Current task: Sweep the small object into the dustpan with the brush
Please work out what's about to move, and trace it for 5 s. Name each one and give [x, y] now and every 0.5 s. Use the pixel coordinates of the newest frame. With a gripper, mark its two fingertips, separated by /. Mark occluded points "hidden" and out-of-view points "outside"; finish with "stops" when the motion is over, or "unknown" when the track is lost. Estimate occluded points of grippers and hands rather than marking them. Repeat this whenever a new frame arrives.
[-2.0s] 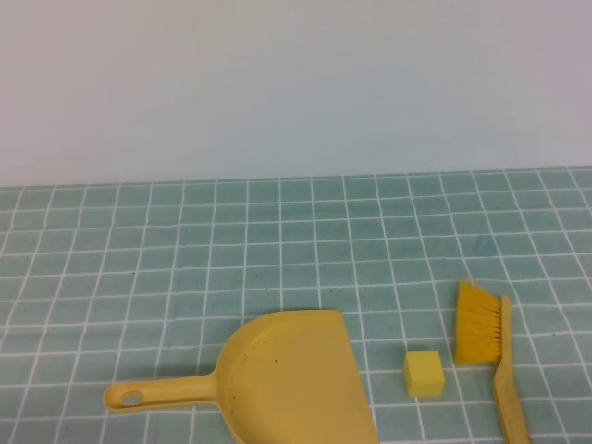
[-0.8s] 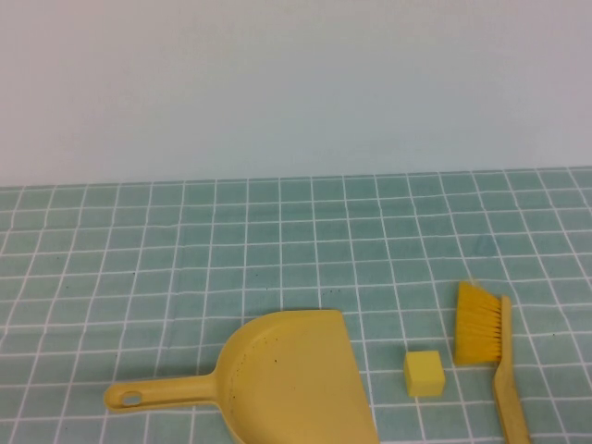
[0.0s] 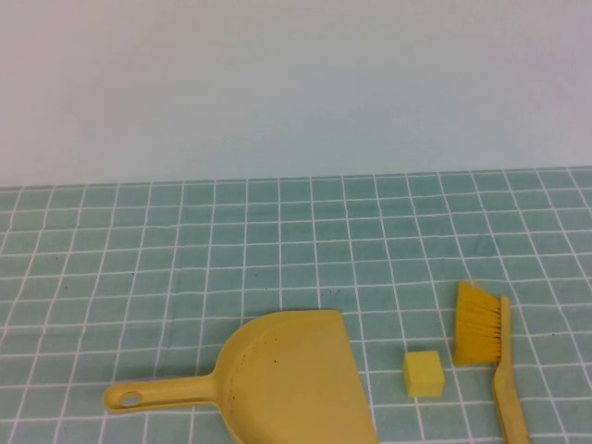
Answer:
yellow brush: [491, 356] [491, 356] [491, 356] [491, 356] [491, 356] [491, 356] [491, 356] [491, 356] [491, 356] [491, 356] [489, 340]
robot's left gripper: outside outside outside outside [161, 136]/[161, 136] [241, 169]/[242, 169] [247, 181]/[248, 181] [247, 181]/[248, 181] [248, 174]/[248, 174] [249, 161]/[249, 161] [249, 159]/[249, 159]
robot's right gripper: outside outside outside outside [588, 333]/[588, 333] outside outside/[571, 442] outside outside outside outside

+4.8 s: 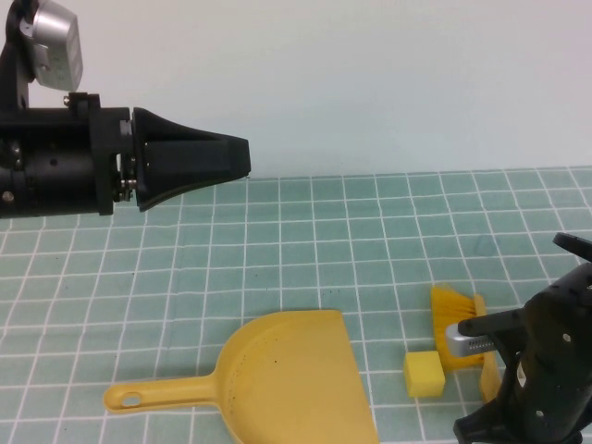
yellow brush: [473, 358] [513, 313] [532, 290] [522, 300] [511, 309] [497, 317] [481, 311] [468, 307] [466, 310] [450, 309] [424, 300]
robot's left gripper: [249, 160]/[249, 160] [248, 160]/[248, 160] [279, 168]/[279, 168] [410, 225]/[411, 225] [431, 307]/[450, 264] [438, 269]/[461, 208] [466, 264]/[498, 207] [499, 270]/[520, 238] [513, 256]/[513, 256] [511, 259]/[511, 258] [469, 227]/[469, 227]
robot's right gripper: outside outside [576, 412]/outside [561, 440]/[582, 430] outside/[590, 438] outside outside/[554, 442] outside/[537, 436] outside/[533, 438] outside/[538, 428] [562, 400]/outside

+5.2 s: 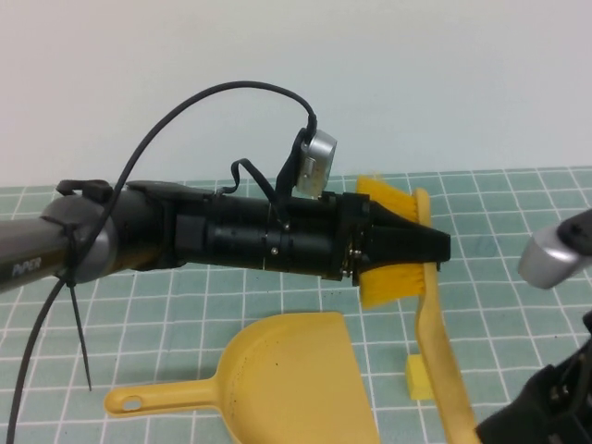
yellow brush: [418, 297] [423, 289] [421, 287] [470, 258] [493, 238] [508, 197] [527, 173] [541, 219] [556, 265] [562, 292] [555, 291]
robot's left gripper: [466, 260]/[466, 260] [470, 237]/[470, 237] [472, 234]/[472, 234] [522, 219]/[522, 219] [565, 171]/[565, 171] [531, 226]/[569, 187] [392, 347]/[433, 375] [222, 337]/[252, 375] [185, 357]/[200, 407] [187, 365]/[192, 408] [205, 328]/[217, 388]
robot's right gripper: [495, 434]/[542, 399] [493, 276]/[502, 267] [491, 379]/[499, 369] [493, 405]/[502, 391] [497, 415]/[505, 397] [499, 406]/[501, 400] [523, 282]/[532, 279] outside outside outside [589, 439]/outside

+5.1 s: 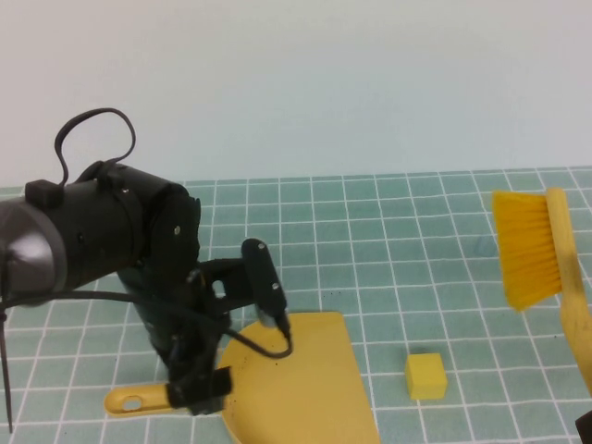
yellow brush: [554, 290] [561, 277] [559, 284] [552, 304] [545, 325] [538, 345] [499, 389] [397, 413] [399, 373] [423, 355] [431, 357]
yellow dustpan: [278, 388] [278, 388] [278, 388] [281, 387] [283, 386] [286, 385] [296, 397] stops
yellow cube: [426, 376] [426, 376] [426, 376] [426, 376] [426, 376] [426, 376] [426, 376] [345, 412] [327, 416] stops
robot's left gripper: [222, 330]/[238, 389] [207, 352]/[220, 410] [187, 370]/[198, 417] [182, 378]/[191, 407] [178, 412]/[178, 412] [180, 396]/[180, 397] [192, 418]/[192, 419] [190, 417]/[190, 417] [187, 414]/[187, 414] [191, 417]/[191, 417] [192, 417]/[192, 418]
robot's right gripper: [589, 439]/outside [587, 422]/outside [588, 428]/outside [588, 434]/outside [579, 429]/outside outside outside outside outside outside outside

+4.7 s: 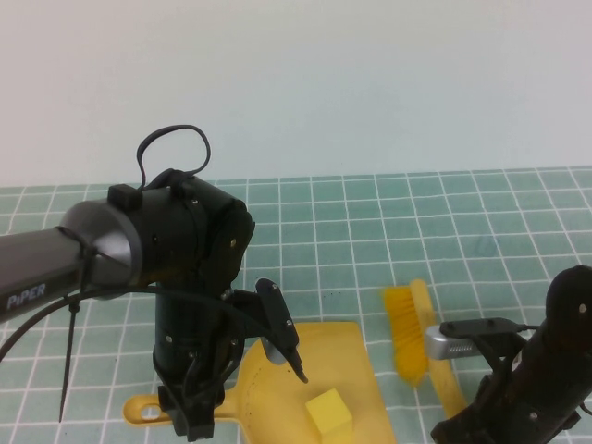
yellow brush: [427, 355] [434, 358] [439, 360] stops
robot's left gripper: [192, 418]/[192, 418] [193, 418]/[193, 418] [192, 418]/[192, 418] [189, 399]/[199, 441] [181, 379]/[201, 418] [184, 344]/[184, 344] [265, 189]/[266, 189] [276, 156]/[276, 156] [254, 145]/[254, 145] [57, 177]/[57, 178] outside
robot's right gripper: outside outside outside [450, 438]/[484, 429] [523, 325]/[539, 316] outside outside outside stops

